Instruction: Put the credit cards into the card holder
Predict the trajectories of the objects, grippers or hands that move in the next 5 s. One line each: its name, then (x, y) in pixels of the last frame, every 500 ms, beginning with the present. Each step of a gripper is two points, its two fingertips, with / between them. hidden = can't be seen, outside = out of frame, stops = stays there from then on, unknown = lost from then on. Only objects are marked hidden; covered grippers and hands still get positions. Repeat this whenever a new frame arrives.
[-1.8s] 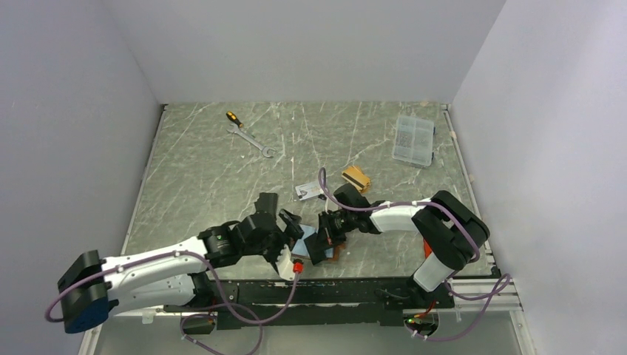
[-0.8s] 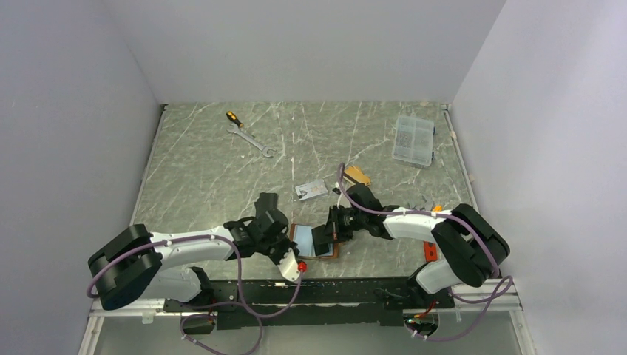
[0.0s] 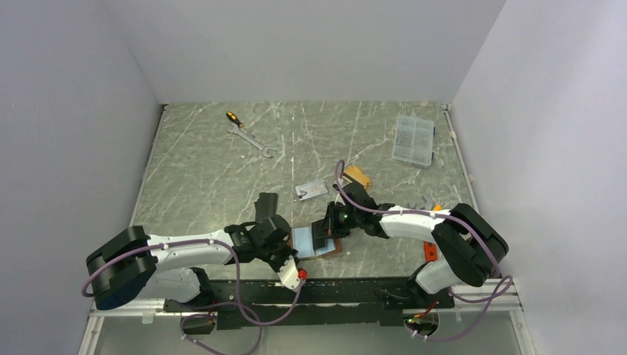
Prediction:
brown card holder with blue sleeves: (315, 241) (315, 242) (325, 243) (329, 244) (327, 246) (327, 246) (325, 245) stops
black credit card: (319, 234) (318, 237) (327, 241) (332, 243) (328, 244) (329, 244) (327, 239) (329, 243) (328, 244) stops
robot's left gripper: (293, 254)/(293, 255) (292, 254)/(292, 254) (291, 254)/(291, 254) (294, 240)/(294, 240) (308, 240)/(308, 240) (307, 250)/(307, 250) (306, 251)/(306, 251) stops
robot's right gripper: (316, 236)/(317, 236) (315, 240)/(315, 240) (319, 242)/(327, 243) (323, 242)/(329, 243) (319, 245)/(324, 246) (320, 242)/(327, 243) (328, 239)/(329, 239) (332, 245)/(332, 245) (331, 246)/(331, 246) (329, 245)/(329, 245) (326, 243)/(327, 243)

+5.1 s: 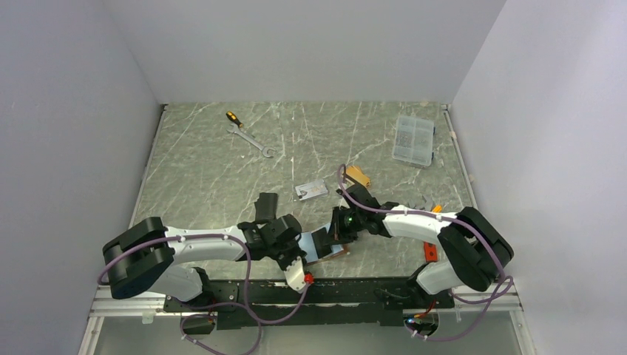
black credit card: (322, 242) (323, 241) (323, 241) (322, 238) (321, 239) (320, 242) (318, 244) (316, 246) (316, 247) (313, 248) (307, 249)
robot's right gripper: (324, 243)/(325, 243) (324, 243)/(324, 243) (323, 243)/(323, 243) (325, 238)/(325, 238) (322, 239)/(322, 239) (322, 244)/(323, 244) (323, 246)/(323, 246) (317, 246)/(319, 246) (322, 248)/(331, 248) (313, 248)/(320, 247) (309, 250)/(315, 249)

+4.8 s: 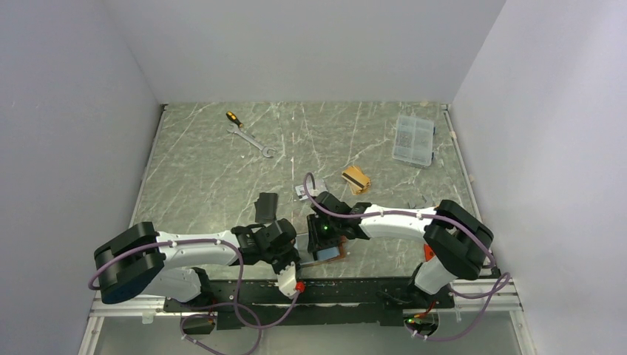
robot's left gripper: (296, 253)/(296, 253) (296, 253)/(296, 253) (295, 252)/(295, 252) (292, 251)/(292, 251) (293, 251)/(293, 251) (293, 251)/(293, 251) (293, 251)/(293, 251) (290, 250)/(290, 250) (284, 223)/(284, 223) (301, 183)/(301, 184) (306, 177)/(306, 177)
robot's right gripper: (308, 250)/(315, 249) (319, 248)/(319, 248) (314, 251)/(314, 251) (319, 252)/(319, 252) (308, 250)/(309, 250) (314, 248)/(315, 248) (314, 251)/(314, 251) (314, 253)/(315, 253) (323, 220)/(331, 220) (325, 201)/(336, 204) (315, 190)/(326, 197)

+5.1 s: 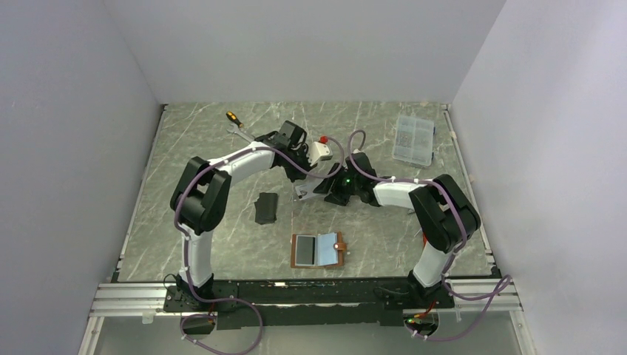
silver credit card: (311, 189) (311, 190) (313, 192) (315, 195) (315, 195) (315, 192) (310, 180) (308, 175) (306, 171) stops
silver card with black stripe: hidden hidden hidden hidden (313, 194) (313, 191) (309, 181) (307, 177) (305, 173) stops
robot's left gripper: (305, 178)/(305, 178) (307, 184)/(307, 184) (308, 188)/(308, 188) (311, 194)/(311, 194) (307, 184)/(307, 184) (305, 169)/(306, 170) (296, 177)/(299, 179) (301, 177)/(301, 178) (301, 176)/(301, 176) stops
robot's right gripper: (315, 191)/(325, 198) (316, 191)/(325, 200) (315, 189)/(323, 199) (317, 192)/(322, 198) (321, 193)/(321, 193) (323, 193)/(323, 194) (314, 178)/(314, 179) (311, 175)/(311, 175) (310, 173)/(311, 173) (303, 174)/(305, 174) (305, 174)/(305, 173)

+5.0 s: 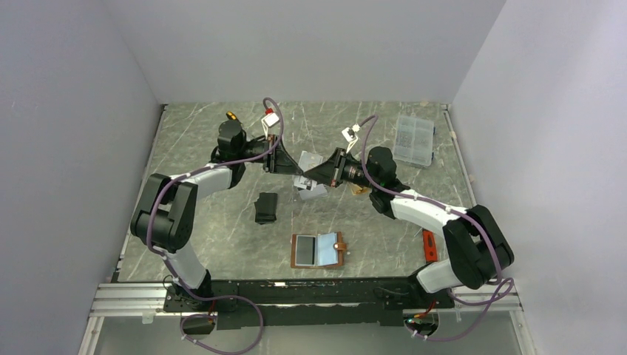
silver credit card: (308, 168) (310, 169) (312, 170) (315, 170) (324, 168) (337, 176) (344, 187) (343, 196) (339, 220) (341, 240) (343, 245)
silver card with black stripe: (307, 172) (308, 172) (309, 172) (311, 173) (311, 172) (311, 173) (314, 186) (313, 187) (311, 188) (309, 184) (309, 181)
robot's left gripper: (302, 172)/(302, 173) (303, 175)/(303, 175) (306, 177)/(306, 177) (306, 177)/(306, 177) (304, 177)/(304, 177) (306, 178)/(306, 178) (310, 187)/(310, 187) (309, 186)/(310, 186) (303, 184)/(307, 187) (298, 180)/(307, 186) (302, 184)/(309, 194)
robot's right gripper: (305, 174)/(305, 173) (306, 175)/(307, 175) (310, 176)/(311, 176) (313, 175)/(313, 175) (319, 172)/(319, 172) (334, 183)/(335, 183) (340, 190)/(340, 190) (338, 200)/(338, 200) (334, 224)/(335, 224) (335, 247)/(336, 247) (341, 250)/(341, 250)

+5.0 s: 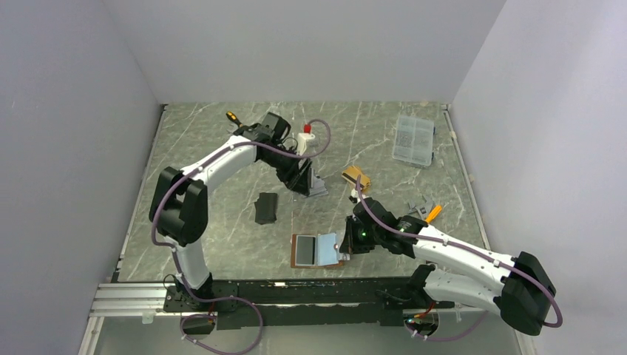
robot's left gripper: (302, 185)/(309, 195) (297, 234)/(298, 246) (297, 241)/(296, 252) stops

